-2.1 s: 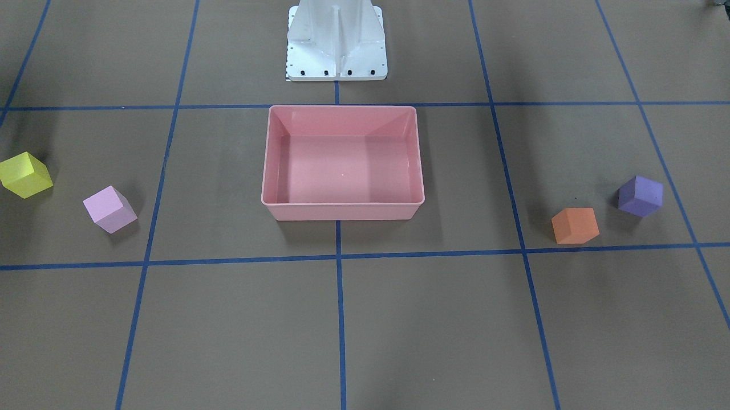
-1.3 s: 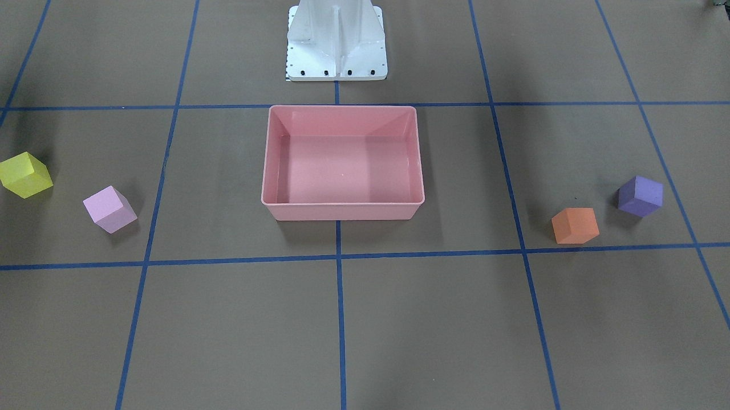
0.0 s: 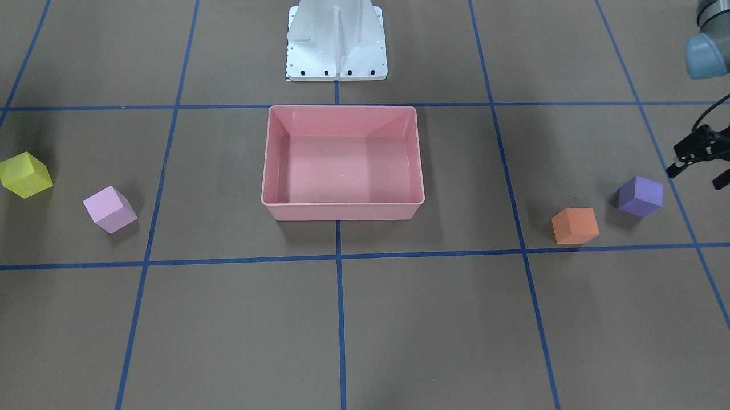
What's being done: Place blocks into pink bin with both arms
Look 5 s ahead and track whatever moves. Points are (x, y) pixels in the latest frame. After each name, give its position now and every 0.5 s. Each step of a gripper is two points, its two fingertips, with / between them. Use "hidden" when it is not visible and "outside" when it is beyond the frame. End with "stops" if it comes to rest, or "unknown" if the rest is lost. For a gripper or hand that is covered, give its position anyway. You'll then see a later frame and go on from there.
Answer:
orange block: (575, 226) (574, 226) (573, 226) (573, 226) (568, 224) (549, 217) (473, 183) (397, 149) (389, 156) (385, 165) (382, 171)
robot's left gripper: (711, 187)/(668, 176) (624, 212)/(584, 207) (600, 230)/(560, 225) (591, 229)/(552, 225) (587, 230)/(551, 226) (570, 225)/(544, 221) (515, 196)/(486, 194) (410, 151)/(381, 150) (399, 138)/(356, 137) (508, 167)/(461, 157) (607, 185)/(555, 173)
robot's right gripper: outside outside outside outside outside outside outside outside (38, 208)/outside (88, 202)/(40, 221) (117, 198)/(72, 217)

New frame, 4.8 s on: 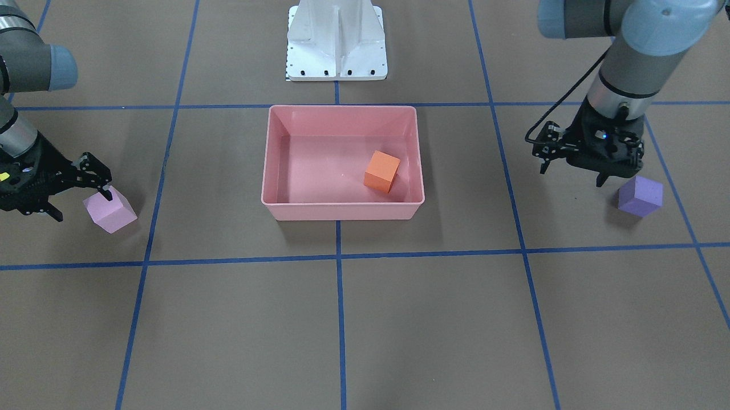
light pink block: (109, 210) (109, 210) (110, 210) (128, 207) (157, 197) (208, 170) (259, 144) (308, 140) (303, 175) (301, 182) (301, 182)
robot's left gripper: (592, 183)/(542, 171) (610, 186)/(559, 173) (610, 185)/(559, 173) (610, 185)/(559, 173) (645, 186)/(591, 177) (705, 196)/(654, 182) (706, 202)/(660, 186) (702, 198)/(658, 182) (701, 206)/(658, 190) (691, 208)/(650, 194) (670, 206)/(631, 191)
robot's right gripper: (109, 200)/(63, 219) (126, 197)/(83, 216) (133, 200)/(92, 217) (139, 205)/(112, 217) (172, 203)/(143, 212) (211, 174)/(180, 179) (278, 150)/(248, 150) (328, 147)/(300, 144) (341, 140)/(298, 137) (314, 145)/(267, 145) (274, 158)/(223, 160)

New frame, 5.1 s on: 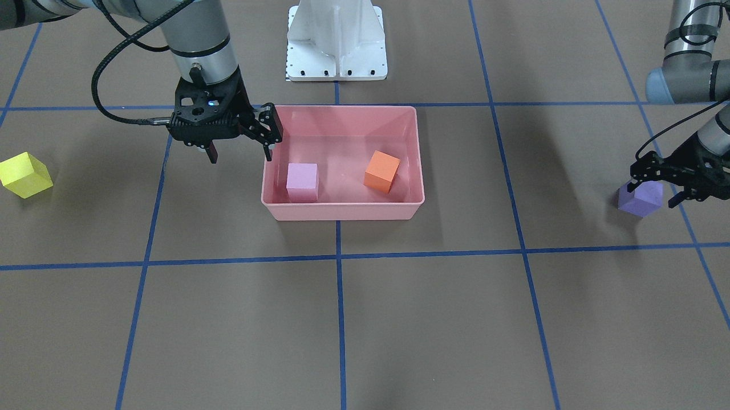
purple block: (640, 196) (635, 196) (631, 197) (622, 197) (587, 196) (470, 168) (378, 152) (331, 160) stops
robot's left gripper: (668, 205)/(629, 190) (661, 200)/(624, 186) (651, 199)/(619, 187) (632, 200)/(609, 191) (596, 196)/(570, 189) (496, 174)/(468, 169) (378, 137)/(349, 134) (362, 120)/(319, 112) (430, 141)/(387, 129) (463, 153)/(418, 141) (465, 154)/(421, 142)
robot's right gripper: (268, 160)/(217, 162) (241, 168)/(190, 172) (204, 176)/(150, 183) (135, 183)/(77, 196) (66, 185)/(8, 199) (27, 171)/outside (13, 171)/outside (10, 179)/outside (22, 176)/outside (35, 168)/outside (42, 164)/outside

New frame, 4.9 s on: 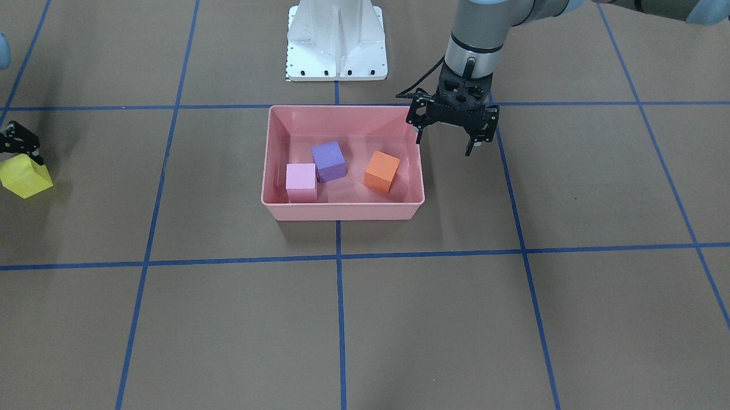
yellow block: (25, 174) (43, 186) (60, 198) (95, 197) (152, 180) (236, 154) (303, 143) (318, 163) (333, 182) (340, 191) (340, 191)
robot's left gripper: (465, 154)/(421, 142) (466, 154)/(421, 143) (508, 164)/(462, 151) (653, 187)/(598, 172) outside/(684, 172) outside outside outside outside outside outside
robot's right gripper: (41, 164)/outside (46, 167)/(7, 182) (63, 186)/(34, 197) (101, 203)/(71, 212) (162, 178)/(130, 185) (257, 156)/(225, 158) (334, 139)/(303, 139) (360, 136)/(314, 135) (337, 152)/(288, 153) (214, 196)/(157, 201) (44, 213)/outside

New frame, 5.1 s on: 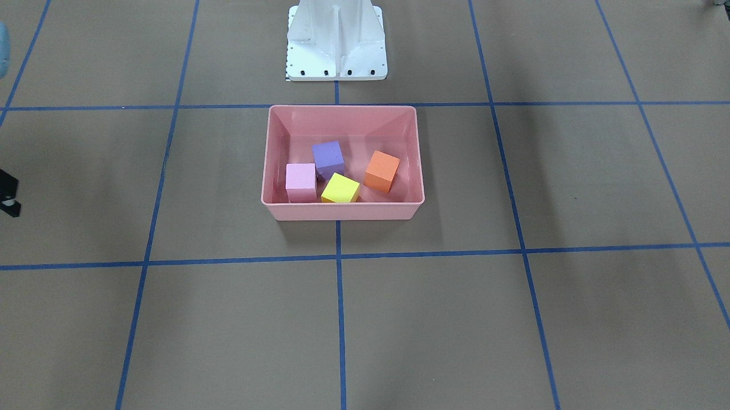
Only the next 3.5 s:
robot's right gripper: (19, 213)/outside outside outside outside outside stops

